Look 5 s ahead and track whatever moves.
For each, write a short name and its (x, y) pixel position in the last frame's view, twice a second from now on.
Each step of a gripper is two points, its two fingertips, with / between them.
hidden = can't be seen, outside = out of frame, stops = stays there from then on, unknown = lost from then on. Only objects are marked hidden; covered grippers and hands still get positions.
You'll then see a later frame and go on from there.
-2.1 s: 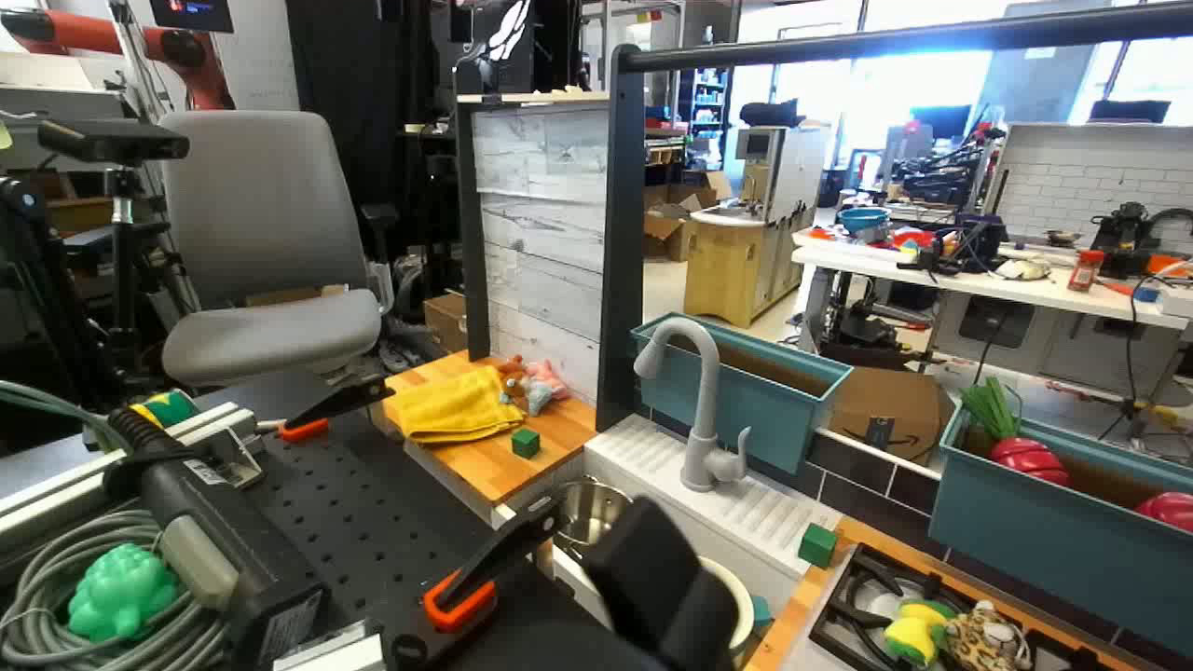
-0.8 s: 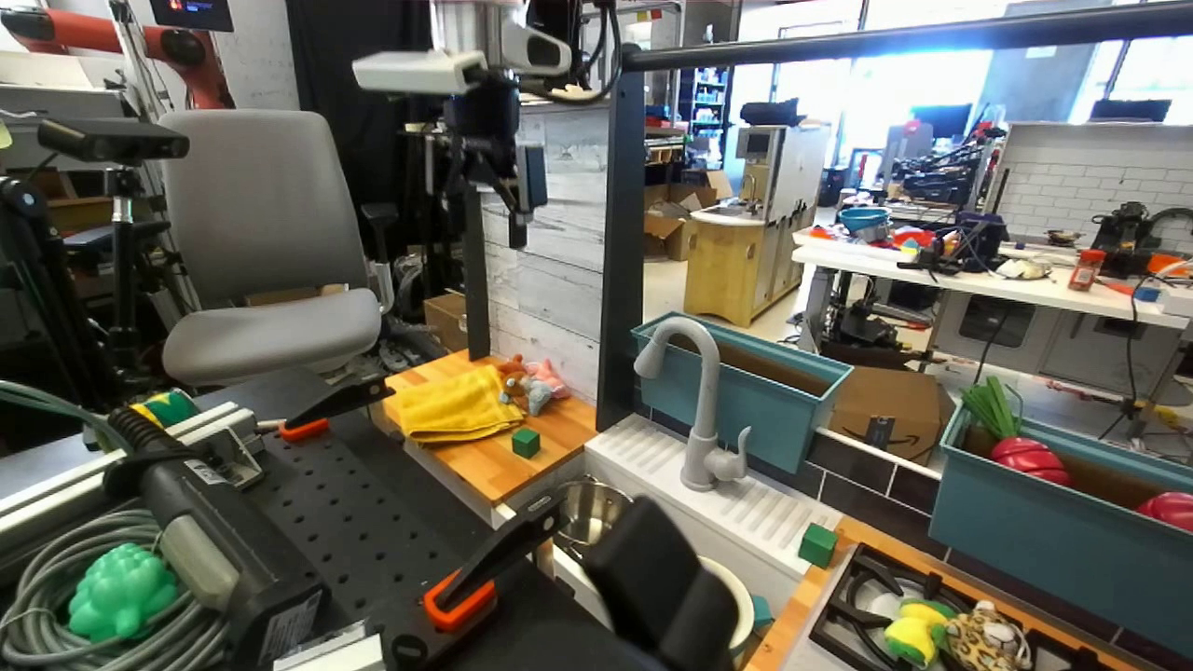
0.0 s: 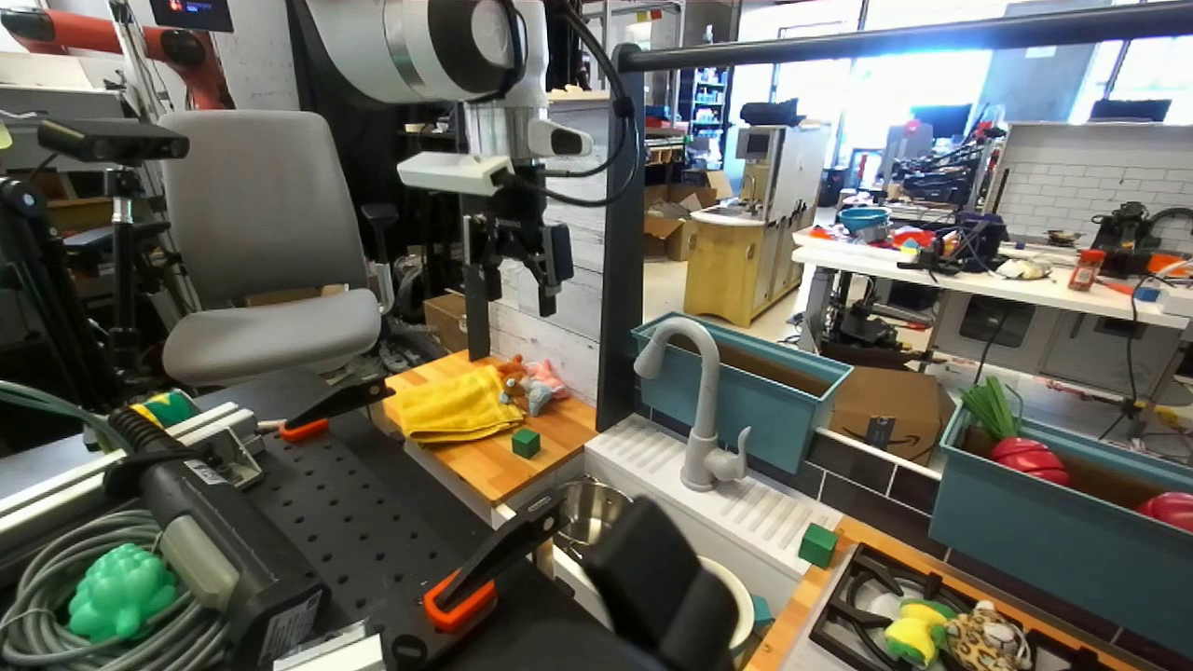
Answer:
green cube: (526, 444) (526, 444) (526, 444) (534, 437) (585, 435) (627, 490) (684, 518) hidden hidden hidden hidden
gripper: (547, 314)/(498, 301) (559, 412)/(516, 393) (553, 453)/(515, 436) (533, 447)/(517, 438) (608, 442)/(594, 432) (633, 508)/(621, 495) (706, 559)/(696, 543) (702, 549)/(685, 515) (775, 512)/(748, 465) (827, 536)/(797, 485) (812, 562)/(782, 508)

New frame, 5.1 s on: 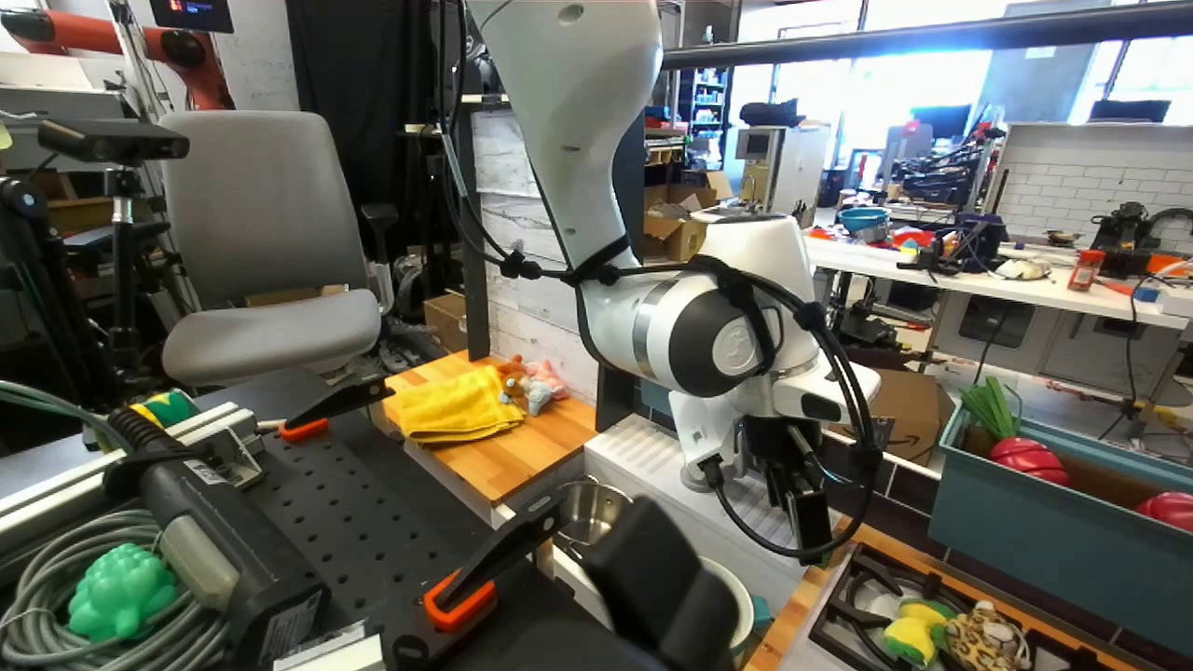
green cube: (816, 544) (821, 541) (802, 526) (727, 515) (605, 508) (552, 474) (586, 457) hidden hidden hidden hidden
gripper: (810, 560)/(781, 507) (811, 549)/(797, 525) (801, 544)/(788, 524) (748, 512)/(734, 494) (595, 523)/(581, 508) (546, 478)/(532, 467) (581, 455)/(566, 446) (604, 468)/(575, 450) (564, 405)/(529, 384) (566, 409)/(530, 387) (538, 391)/(506, 368)

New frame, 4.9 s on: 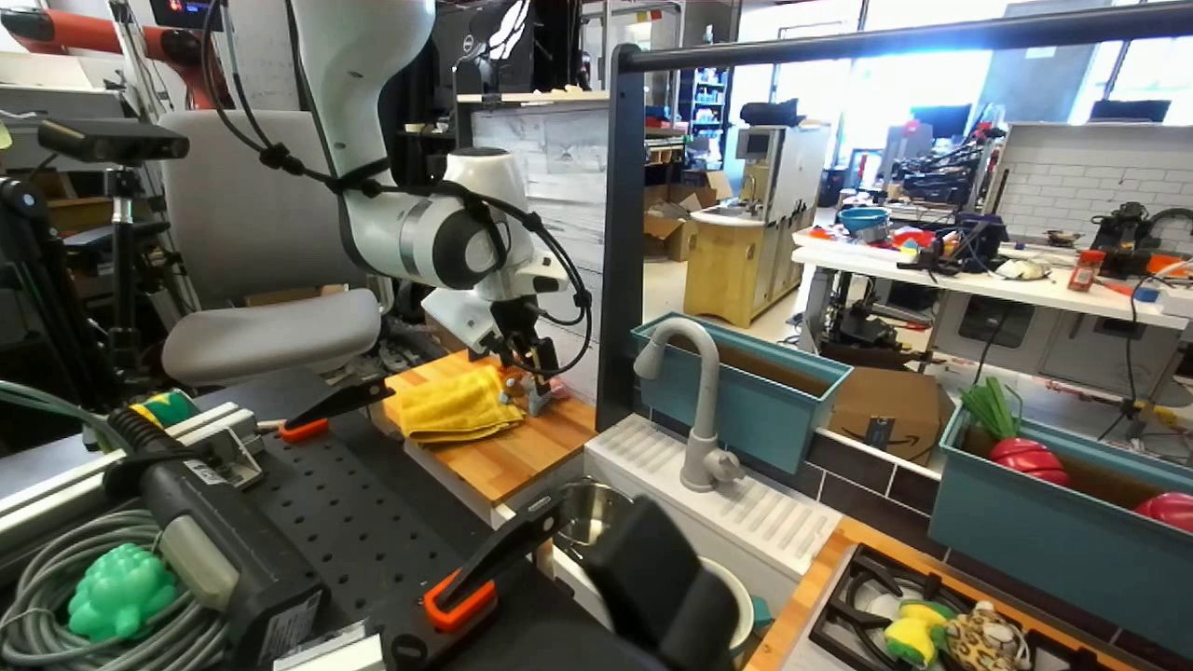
blue-grey plush toy: (529, 393) (530, 396) (533, 386) (602, 408) (597, 488) (587, 524) stops
gripper: (543, 391)/(510, 368) (536, 400)/(517, 386) (535, 386)/(531, 383) (603, 406)/(599, 404) (607, 472)/(597, 464) (608, 443)/(579, 420) (552, 379)/(520, 352) (531, 370)/(500, 344) (521, 387)/(490, 360) (516, 379)/(499, 365) (509, 356)/(505, 352)

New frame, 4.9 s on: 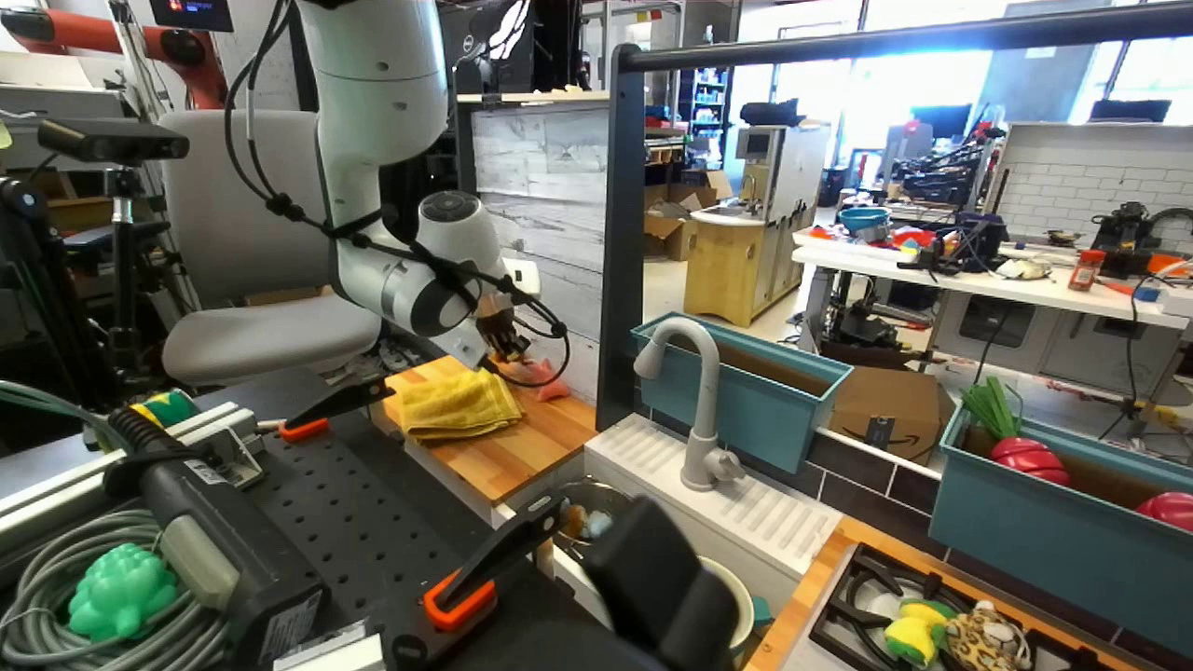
brown plush toy: (511, 354) (553, 333) (575, 349) (585, 380) (572, 451) (572, 503) (582, 509) (581, 522) stops
gripper: (509, 359)/(504, 356) (545, 336)/(540, 332) (597, 366)/(593, 363) (593, 374)/(589, 372) (558, 453)/(555, 452) (541, 506)/(538, 503) (583, 498)/(576, 492) (586, 500)/(565, 482) (546, 412)/(501, 399) (514, 340)/(463, 333) (532, 357)/(491, 345)

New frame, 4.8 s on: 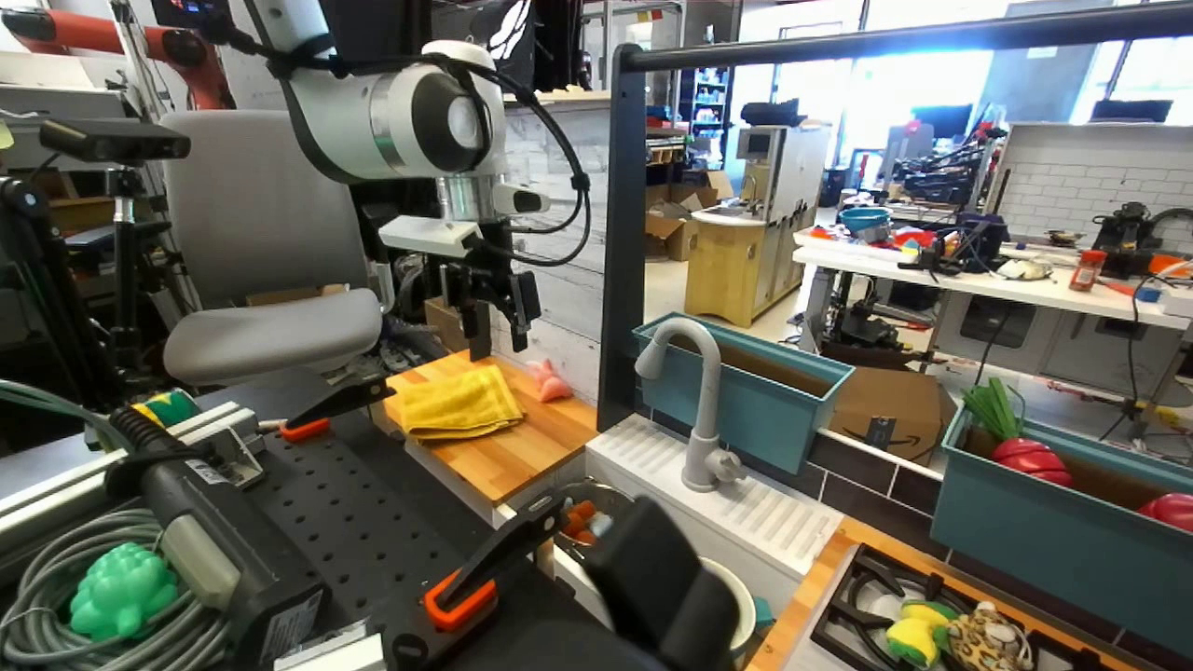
pink plush toy: (552, 382) (552, 382) (552, 382) (552, 373) (553, 364) (569, 386) (654, 464) (704, 492) hidden hidden hidden
gripper: (519, 349)/(474, 338) (548, 370)/(506, 362) (560, 368)/(521, 364) (559, 378)/(544, 375) (532, 367)/(529, 366) (559, 376)/(556, 376) (672, 464)/(666, 463) (709, 499)/(704, 497) (734, 486)/(713, 474) (693, 437)/(656, 416) (800, 466)/(741, 437)

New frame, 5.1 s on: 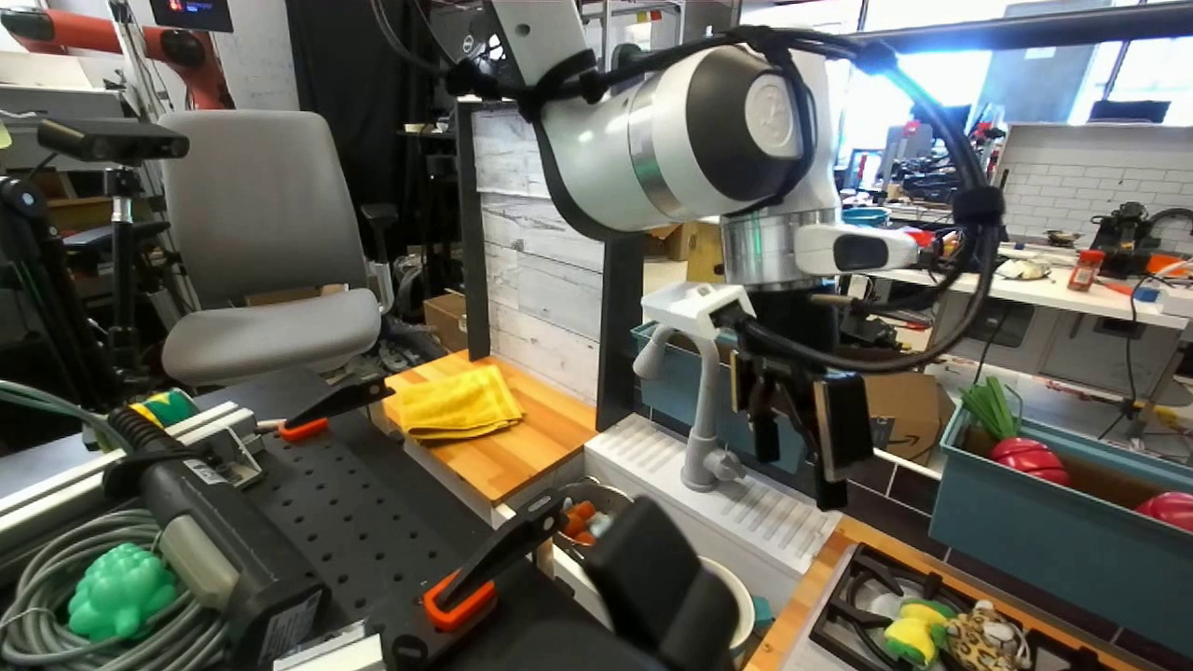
yellow and green plush toy: (919, 634) (919, 634) (919, 634) (919, 634) (917, 636) (915, 640) (838, 591) (717, 516) (662, 514) hidden hidden
leopard plush toy: (982, 641) (982, 641) (982, 641) (982, 641) (984, 645) (980, 643) (892, 591) (756, 521) (688, 533) hidden hidden
gripper: (831, 504)/(770, 464) (873, 628)/(844, 562) (937, 616)/(912, 556) (990, 621)/(960, 563) (960, 651)/(937, 607) (952, 646)/(943, 630) (871, 587)/(866, 580) (730, 505)/(726, 500) (691, 509)/(666, 491) (706, 502)/(651, 466) (661, 451)/(599, 416)

